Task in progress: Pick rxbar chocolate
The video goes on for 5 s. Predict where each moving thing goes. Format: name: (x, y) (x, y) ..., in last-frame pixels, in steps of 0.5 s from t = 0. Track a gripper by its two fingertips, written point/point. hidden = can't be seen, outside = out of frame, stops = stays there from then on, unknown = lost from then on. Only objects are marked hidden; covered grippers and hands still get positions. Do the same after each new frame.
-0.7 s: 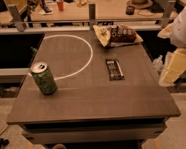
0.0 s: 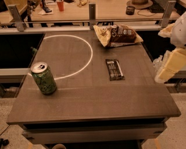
robot gripper: (159, 34)/(157, 81) (147, 39)/(146, 80) (135, 45)/(134, 80) (127, 48)/(128, 83) (124, 49)/(125, 83) (117, 50)/(121, 81) (113, 51)/(118, 81) (110, 53)/(116, 82) (110, 54)/(116, 82) (111, 56)/(117, 82) (110, 58)/(115, 80)

